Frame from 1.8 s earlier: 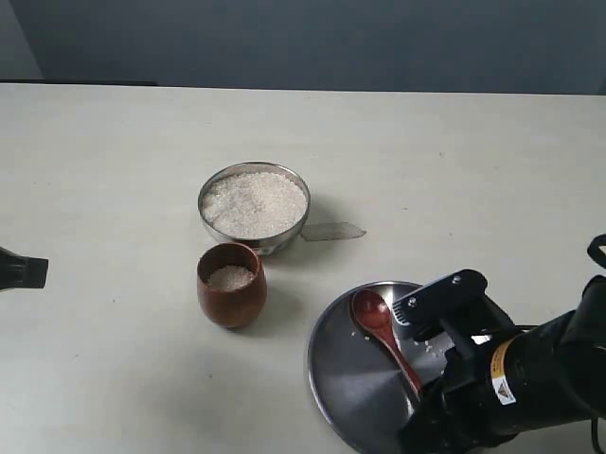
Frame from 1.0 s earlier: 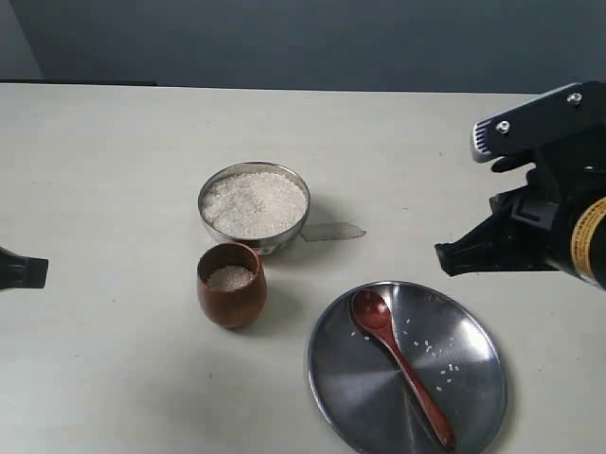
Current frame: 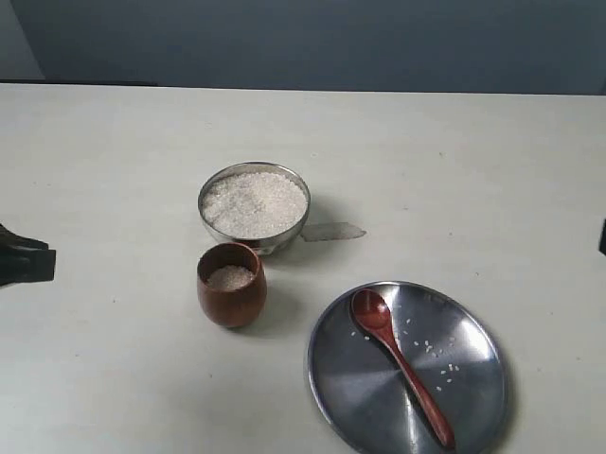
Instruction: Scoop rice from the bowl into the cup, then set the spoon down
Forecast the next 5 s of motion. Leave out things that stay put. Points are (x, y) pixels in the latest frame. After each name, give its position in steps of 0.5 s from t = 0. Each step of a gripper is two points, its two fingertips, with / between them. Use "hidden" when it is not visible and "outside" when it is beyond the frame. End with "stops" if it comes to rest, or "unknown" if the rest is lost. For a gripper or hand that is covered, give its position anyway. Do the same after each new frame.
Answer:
robot's left gripper: (62, 258)/(63, 258) outside outside outside outside outside stops

